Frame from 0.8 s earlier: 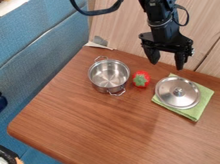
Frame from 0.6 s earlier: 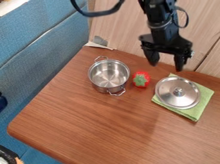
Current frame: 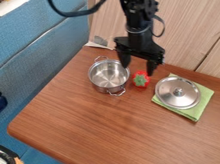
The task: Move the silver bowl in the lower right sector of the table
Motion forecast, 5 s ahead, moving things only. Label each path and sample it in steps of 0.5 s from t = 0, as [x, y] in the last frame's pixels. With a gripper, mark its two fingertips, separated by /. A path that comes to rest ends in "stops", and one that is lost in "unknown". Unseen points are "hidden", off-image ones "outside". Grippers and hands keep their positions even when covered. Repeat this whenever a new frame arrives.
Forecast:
silver pot: [109, 76] [109, 76] [109, 76] [109, 76] [108, 77] [108, 77] [111, 75] [116, 84] [124, 99] [131, 115] [135, 125]
robot gripper: [125, 68]/[150, 76] [110, 69]/[133, 77] [112, 77]/[132, 84] [114, 84]/[131, 91] [118, 86]/[128, 90] [122, 86]/[127, 88] [126, 86]/[131, 89] [130, 96]/[137, 102] [133, 114]/[143, 123] [137, 131]/[150, 144] [139, 141]/[153, 156]

